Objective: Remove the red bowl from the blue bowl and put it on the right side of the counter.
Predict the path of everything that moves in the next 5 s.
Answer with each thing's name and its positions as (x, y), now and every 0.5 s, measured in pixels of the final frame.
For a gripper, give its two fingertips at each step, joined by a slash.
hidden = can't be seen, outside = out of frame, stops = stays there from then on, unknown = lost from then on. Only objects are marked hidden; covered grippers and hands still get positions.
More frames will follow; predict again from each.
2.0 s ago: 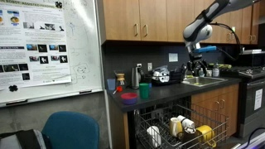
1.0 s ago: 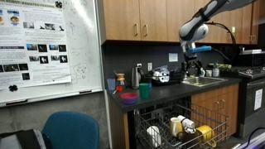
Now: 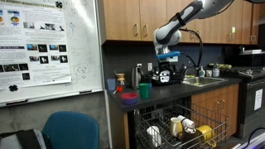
gripper: (173, 79)/(161, 81) (160, 81)/(148, 82) (150, 83)/(138, 84) (142, 89)/(131, 90) (141, 90)/(130, 91) (142, 92)/(131, 93) (142, 94)/(131, 95) (143, 95)/(132, 95) (142, 97)/(136, 97) (141, 96)/(137, 96) (139, 96)/(139, 96)

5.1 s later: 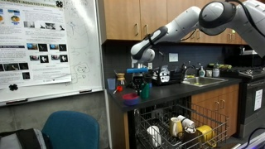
red bowl: (131, 99) (130, 97) (128, 96) (128, 92) (128, 87) (129, 82) (137, 79) (145, 79) (151, 80) stops
gripper: (139, 96)/(139, 96) (137, 93)/(137, 93) (135, 92)/(135, 92) (133, 89)/(133, 89) (132, 84)/(132, 84) (136, 80)/(136, 80) (143, 77)/(143, 77) (152, 78)/(151, 78) (158, 79)/(158, 79) (160, 80)/(159, 80) (157, 79)/(157, 79)

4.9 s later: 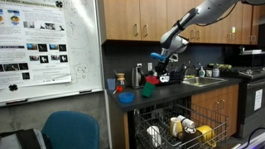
red bowl: (152, 80) (147, 79) (148, 80) (153, 83) (155, 88) (155, 92) stops
green cup: (148, 89) (143, 91) stops
gripper: (158, 79)/(157, 79) (152, 78)/(152, 78) (154, 79)/(153, 79) (159, 81)/(158, 81) (161, 86)/(160, 86) (160, 90)/(159, 90) (162, 90)/(157, 87) (162, 82)/(153, 79) (161, 76)/(150, 75) (159, 71)/(147, 70) (161, 69)/(150, 69)

